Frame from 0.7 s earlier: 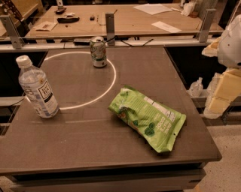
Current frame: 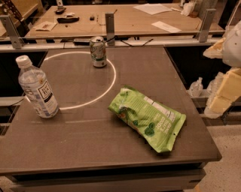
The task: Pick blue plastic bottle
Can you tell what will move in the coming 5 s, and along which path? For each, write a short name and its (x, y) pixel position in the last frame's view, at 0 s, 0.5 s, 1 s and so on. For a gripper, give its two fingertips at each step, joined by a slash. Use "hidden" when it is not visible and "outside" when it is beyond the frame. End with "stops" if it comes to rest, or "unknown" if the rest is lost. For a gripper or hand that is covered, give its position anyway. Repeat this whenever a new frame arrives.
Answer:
robot gripper: (210, 114)/(205, 54) (212, 112)/(215, 59) (205, 110)/(214, 61) (195, 107)/(206, 61) (185, 106)/(198, 60) (176, 107)/(186, 62) (151, 110)/(167, 66) (125, 113)/(148, 68) (97, 115)/(125, 69) (77, 117)/(110, 70) (68, 115)/(103, 69)

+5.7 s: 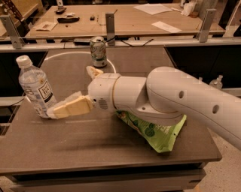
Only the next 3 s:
clear plastic water bottle: (38, 89) (38, 89) (38, 89) (38, 89) (35, 90) (40, 80) (47, 61)
robot gripper: (49, 114)/(88, 69) (37, 109)/(77, 66) (23, 107)/(64, 64) (10, 104)/(46, 66) (5, 97)/(29, 72) (11, 85)/(32, 63) (19, 61)/(40, 46)

